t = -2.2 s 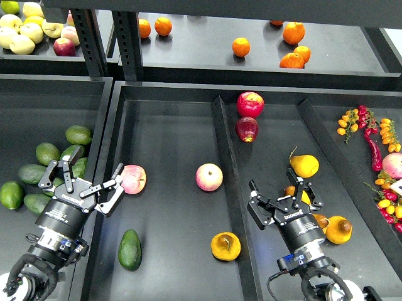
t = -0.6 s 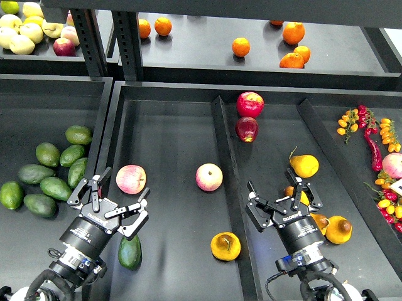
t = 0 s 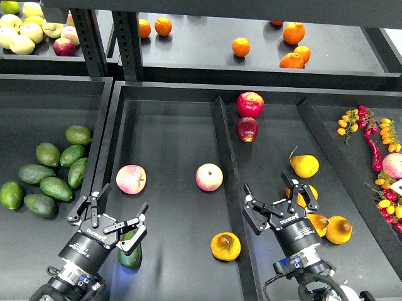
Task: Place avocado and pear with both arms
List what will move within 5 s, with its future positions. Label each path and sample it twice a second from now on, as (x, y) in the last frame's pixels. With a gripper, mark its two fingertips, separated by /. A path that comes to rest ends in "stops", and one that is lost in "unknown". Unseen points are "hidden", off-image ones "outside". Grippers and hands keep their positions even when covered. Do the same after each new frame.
dark green avocado: (129, 250) (129, 250) (129, 250) (129, 250) (129, 250) (129, 250) (129, 250) (129, 250) (131, 250) (135, 252) (139, 240)
robot's left gripper: (117, 188)/(151, 207) (121, 184)/(154, 207) (151, 160)/(170, 196) (161, 148)/(149, 183) (159, 167)/(129, 184) (146, 209)/(112, 210) (142, 222)/(109, 222) (146, 240)/(114, 240) (145, 244)/(113, 244) (140, 249)/(125, 249) (139, 249)/(136, 249)
robot's right gripper: (282, 179)/(248, 189) (283, 176)/(249, 186) (287, 158)/(253, 167) (305, 122)/(271, 128) (310, 103)/(276, 107) stops

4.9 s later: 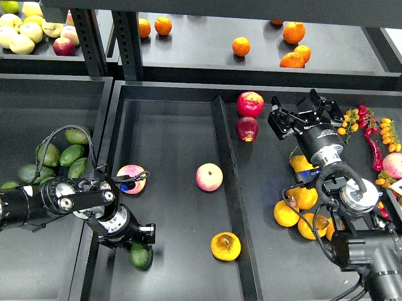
dark green avocado: (140, 252) (137, 192) (100, 164) (73, 178) (66, 185) (64, 190) (70, 201) (70, 201) (70, 201) (70, 201) hidden
robot's left gripper: (139, 249)/(135, 249) (139, 201)/(135, 202) (68, 149)/(64, 152) (59, 179)/(55, 182) (62, 182)/(54, 188) (65, 176)/(43, 193) (70, 160)/(46, 183) (104, 96)/(108, 132) (128, 99)/(155, 130) (92, 137)/(126, 163) (95, 155)/(128, 180)
robot's right gripper: (310, 100)/(276, 104) (310, 103)/(276, 108) (309, 104)/(275, 109) (308, 109)/(274, 114) (308, 111)/(274, 115) (307, 111)/(274, 116) (307, 114)/(273, 119) (291, 130)/(259, 138) (273, 146)/(242, 158) (246, 159)/(217, 180) (255, 197)/(240, 230)

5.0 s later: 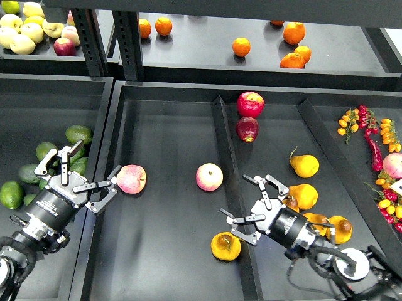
yellow pear: (225, 246) (225, 246) (225, 246) (225, 246) (224, 247) (223, 248) (223, 248) (221, 249) (221, 247) (227, 230) (252, 201)
robot's left gripper: (95, 155)/(128, 180) (95, 162)/(127, 186) (95, 164)/(127, 188) (95, 165)/(127, 189) (95, 165)/(127, 189) (95, 166)/(127, 190) (95, 167)/(127, 191) (95, 168)/(127, 192) (96, 168)/(128, 193) stops
robot's right gripper: (255, 197)/(240, 230) (258, 235)/(249, 269) (245, 233)/(236, 266) (236, 238)/(228, 263) (228, 243)/(224, 253) (234, 242)/(228, 262) (236, 240)/(227, 266) (228, 247)/(225, 257) (230, 248)/(227, 255) (231, 230)/(228, 236) (257, 195)/(253, 200)

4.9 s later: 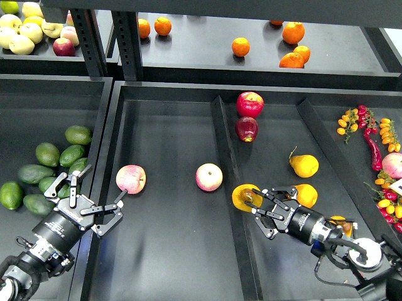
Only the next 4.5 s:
yellow pear: (247, 198) (275, 219) (284, 249) (289, 258) stops
robot's left gripper: (98, 169)/(129, 194) (99, 170)/(130, 195) (100, 171)/(131, 195) (100, 171)/(131, 195) (100, 172)/(131, 196) (100, 172)/(131, 197) (100, 173)/(131, 198) (100, 170)/(132, 194) (88, 113)/(125, 138) (89, 107)/(128, 129)
robot's right gripper: (247, 197)/(244, 203) (288, 212)/(284, 218) (300, 258)/(296, 265) (316, 245)/(298, 271) (346, 201)/(324, 226) (318, 138)/(288, 157) (265, 141)/(236, 155) (248, 175)/(219, 191) (286, 145)/(251, 157) (274, 151)/(240, 163)

